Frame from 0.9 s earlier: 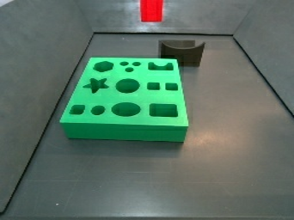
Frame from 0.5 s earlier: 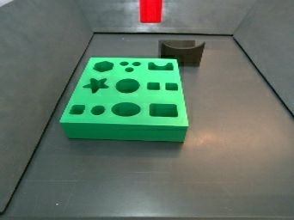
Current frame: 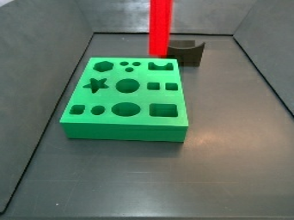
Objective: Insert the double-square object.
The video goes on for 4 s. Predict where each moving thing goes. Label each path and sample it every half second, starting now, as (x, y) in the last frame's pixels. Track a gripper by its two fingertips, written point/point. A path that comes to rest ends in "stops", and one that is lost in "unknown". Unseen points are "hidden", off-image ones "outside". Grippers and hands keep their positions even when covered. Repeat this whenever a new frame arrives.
red double-square peg: (160, 27) (165, 36) (170, 46) (174, 54) (173, 58) (173, 62) (170, 67) (166, 72) (162, 78)
robot gripper: outside outside outside (190, 52)/(181, 43) (188, 57)/(182, 48) (186, 63)/(183, 52) (181, 69)/(179, 58) (176, 75)/(175, 65) (171, 82)/(170, 71)

